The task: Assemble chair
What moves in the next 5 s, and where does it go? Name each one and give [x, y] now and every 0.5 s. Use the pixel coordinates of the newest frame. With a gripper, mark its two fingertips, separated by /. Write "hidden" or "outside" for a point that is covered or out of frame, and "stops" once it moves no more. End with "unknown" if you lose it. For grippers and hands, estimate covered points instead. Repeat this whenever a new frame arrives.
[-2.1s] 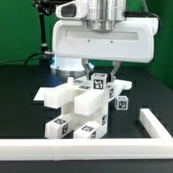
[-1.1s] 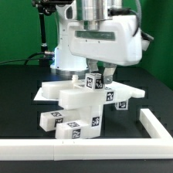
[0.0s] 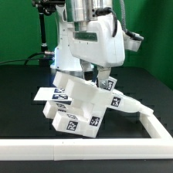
white chair assembly: [91, 105] [91, 105] [89, 105] [87, 106] [85, 106] [85, 106] [83, 103] [82, 101] [82, 101] [81, 101] [77, 100]
white cube nut with markers: [106, 83] [106, 83] [103, 83] [100, 85] [101, 87] [102, 87] [94, 86] [90, 85] [90, 85] [93, 84] [94, 80]
white cube nut with markers: hidden hidden hidden [122, 103] [122, 103] [122, 103] [122, 103] [122, 103] [122, 103] [122, 102] [120, 99]
gripper: [89, 80]/[101, 86] [81, 76]/[94, 81] [65, 82]/[78, 88] [59, 94]/[72, 101] [69, 75]/[84, 79] [73, 70]/[89, 74] [69, 70]/[82, 75] [79, 66]/[94, 70] [79, 61]/[91, 66] [77, 59]/[87, 64] [66, 71]/[74, 77]

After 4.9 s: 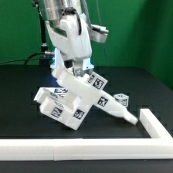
white chair assembly: [80, 101] [71, 98] [71, 98] [66, 100] stops
white cube nut with markers: [96, 82] [88, 78] [88, 78] [73, 79] [70, 79] stops
white cube nut with markers: [121, 101] [118, 97] stops
gripper: [68, 69]/[76, 75] [64, 71]/[73, 78] [64, 71]/[73, 78] [49, 78]/[59, 85] [50, 79]/[59, 86] [49, 72]/[58, 79] [48, 66]/[58, 72] [76, 51]/[88, 56] [95, 45]/[108, 50] [101, 56]/[114, 61] [108, 66]/[121, 72]

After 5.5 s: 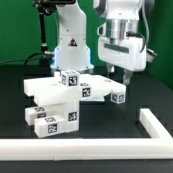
white cube nut with markers: [118, 97] [118, 97] [117, 97] [117, 97] [106, 74] [100, 66] [92, 63] [74, 61] [59, 59] [54, 61] [56, 67]
gripper: [113, 78]/[125, 83] [115, 90]/[127, 96] [117, 92]/[124, 95] [118, 92]/[123, 95] [111, 66]/[118, 67] [97, 59]/[105, 60] [85, 54]/[94, 55] [57, 54]/[67, 55] [54, 54]/[64, 55] [54, 60]/[64, 61] [54, 63]/[63, 65]

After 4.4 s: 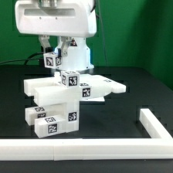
white cube nut with markers: [53, 60] [57, 66] [55, 71] [55, 71] [55, 71] [55, 71] [53, 70] stops
gripper: [52, 58]/[62, 59] [54, 62]/[64, 63] [52, 65]/[62, 67] [48, 65]/[66, 68] [44, 65]/[66, 68] [41, 68]/[61, 70] [46, 69]/[55, 70] [47, 69]/[55, 70] [49, 69]/[53, 70] [51, 69]/[49, 71] [52, 69]/[50, 72]

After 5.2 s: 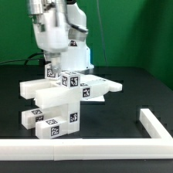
white cube nut with markers: [53, 72] [53, 72] [53, 72] [51, 71] [52, 72] [52, 72] [52, 72] [52, 72] [50, 72] [49, 73] [51, 73]
gripper: [50, 68]/[57, 72] [47, 70]/[66, 72] [39, 72]/[64, 73] [47, 72]/[57, 73] [50, 73]/[54, 75] [51, 73]/[54, 75] [44, 72]/[66, 74] [36, 73]/[64, 73] [45, 73]/[56, 74] [47, 74]/[54, 76] [49, 74]/[54, 76]

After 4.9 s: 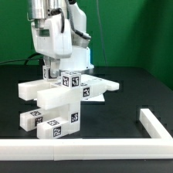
white cube nut with markers: [71, 80] [71, 80] [71, 80] [71, 80] [69, 79] [75, 80] [75, 80] [75, 80] [75, 80] [73, 81] [70, 82]
white cube nut with markers: [51, 73] [51, 73] [51, 73] [50, 73] [47, 73] [52, 74] [52, 75] [52, 75] [51, 75] [51, 75] [54, 75]
gripper: [50, 74]/[53, 76] [45, 74]/[66, 76] [38, 74]/[65, 74] [37, 73]/[58, 74] [42, 73]/[53, 74] [51, 73]/[53, 75] [48, 73]/[57, 76] [41, 73]/[65, 75] [39, 73]/[60, 74] [45, 73]/[55, 74] [52, 74]/[53, 76]

